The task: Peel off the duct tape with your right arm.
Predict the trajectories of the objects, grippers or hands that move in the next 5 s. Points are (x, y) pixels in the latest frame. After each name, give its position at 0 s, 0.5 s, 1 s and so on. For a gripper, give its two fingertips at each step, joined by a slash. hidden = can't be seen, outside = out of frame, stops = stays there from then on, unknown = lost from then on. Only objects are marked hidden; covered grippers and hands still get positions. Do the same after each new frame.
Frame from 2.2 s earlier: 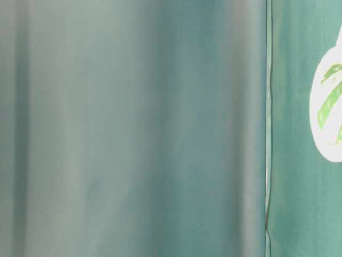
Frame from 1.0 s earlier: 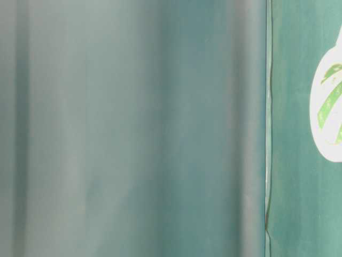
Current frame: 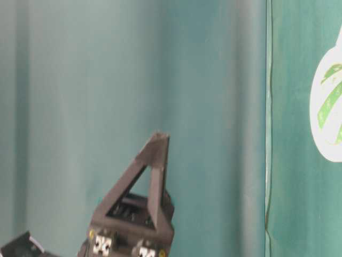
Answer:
white duct tape roll: (339, 105) (339, 105) (339, 105) (339, 105) (339, 105) (339, 106) (338, 108) (338, 110) (317, 117) (287, 124) (253, 128)
left gripper: (162, 133)/(160, 136) (196, 112)/(192, 115) (258, 103)/(243, 106) (307, 103)/(281, 106) (332, 108)/(321, 105) (341, 113)/(341, 105) (341, 117)/(341, 106) (341, 120)/(341, 106) (338, 123)/(322, 114) (312, 126)/(289, 123) (269, 130)/(252, 127)

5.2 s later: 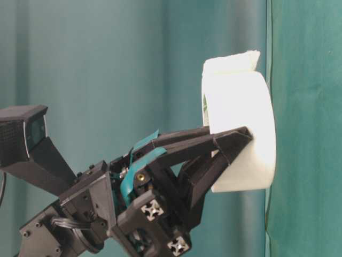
white duct tape roll: (238, 130) (238, 130) (238, 130) (238, 130) (239, 131) (240, 133) (240, 134) (241, 135) (242, 138) (243, 140) (243, 141)
right gripper: outside (188, 0)/(178, 1) (221, 39)/(210, 57) (235, 64)/(218, 72) (231, 68)/(220, 72) (229, 70)/(223, 71) (230, 70)/(224, 70) (231, 70)/(226, 69) (233, 73)/(228, 72) (235, 77)/(231, 76) (237, 80)/(232, 79)

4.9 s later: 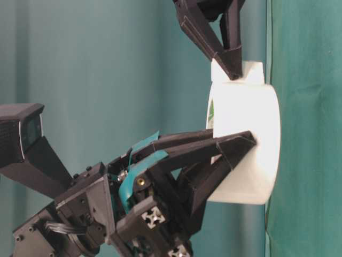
white duct tape roll: (243, 141) (240, 139) (233, 118) (216, 91) (181, 53) (151, 25) (88, 15) (95, 18) (116, 45) (140, 81) (156, 114)
left gripper: (254, 137)/(240, 133) (251, 132)/(237, 128) (243, 121)/(227, 116) (227, 103)/(209, 99) (197, 73)/(178, 72) (164, 43)/(146, 45) (84, 31)/(66, 39) (92, 36)/(73, 41) (133, 86)/(107, 80) (166, 145)/(132, 131) (171, 196)/(135, 172)
right gripper: (237, 79)/(232, 78) (236, 84)/(231, 82) (236, 87)/(231, 85) (236, 89)/(232, 88) (243, 93)/(239, 91) (256, 98)/(252, 96) (261, 100)/(257, 98) (263, 100)/(260, 99) (265, 100)/(261, 99) (267, 100)/(263, 99) (270, 97)/(266, 95)

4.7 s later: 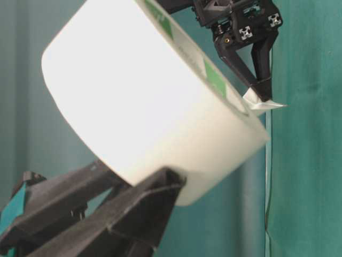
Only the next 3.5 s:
white duct tape roll: (152, 99) (159, 126) (174, 117) (189, 109) (219, 111) (257, 110) (280, 101) (282, 88)
left gripper: (177, 173)/(140, 156) (167, 213)/(130, 185) (177, 176)/(154, 159) (190, 144)/(176, 136) (220, 133)/(209, 128) (262, 125)/(250, 121) (287, 114)/(275, 111) (289, 97)/(277, 95)
right gripper: (268, 101)/(264, 99) (271, 94)/(267, 93) (268, 86)/(263, 85) (265, 77)/(260, 77) (264, 59)/(258, 61) (261, 40)/(254, 43) (254, 24)/(247, 29) (255, 19)/(248, 24)

